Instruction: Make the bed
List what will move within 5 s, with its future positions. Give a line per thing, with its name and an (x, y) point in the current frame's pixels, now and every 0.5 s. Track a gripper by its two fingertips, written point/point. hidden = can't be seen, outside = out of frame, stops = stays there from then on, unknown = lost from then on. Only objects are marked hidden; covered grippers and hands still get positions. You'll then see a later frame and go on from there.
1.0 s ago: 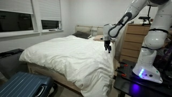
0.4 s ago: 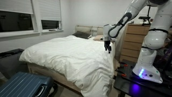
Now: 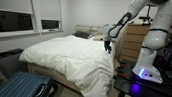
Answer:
gripper: (106, 51)/(109, 53) (105, 55)/(110, 58) (102, 59)/(107, 63) (99, 60)/(103, 65) (97, 64)/(101, 69) (95, 64)/(98, 70) (97, 66)/(98, 69) (101, 70)/(101, 70) (102, 69)/(102, 69) (102, 66)/(102, 66) (103, 63)/(103, 63)

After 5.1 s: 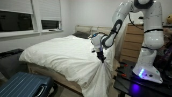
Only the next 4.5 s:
gripper: (103, 63)/(103, 63) (103, 60)/(103, 60) (103, 58)/(103, 59) (106, 61)/(108, 62) (105, 60)/(112, 63) (101, 56)/(107, 60) (101, 49)/(103, 54) (102, 45)/(103, 50) (103, 44)/(103, 48) (103, 43)/(103, 48)

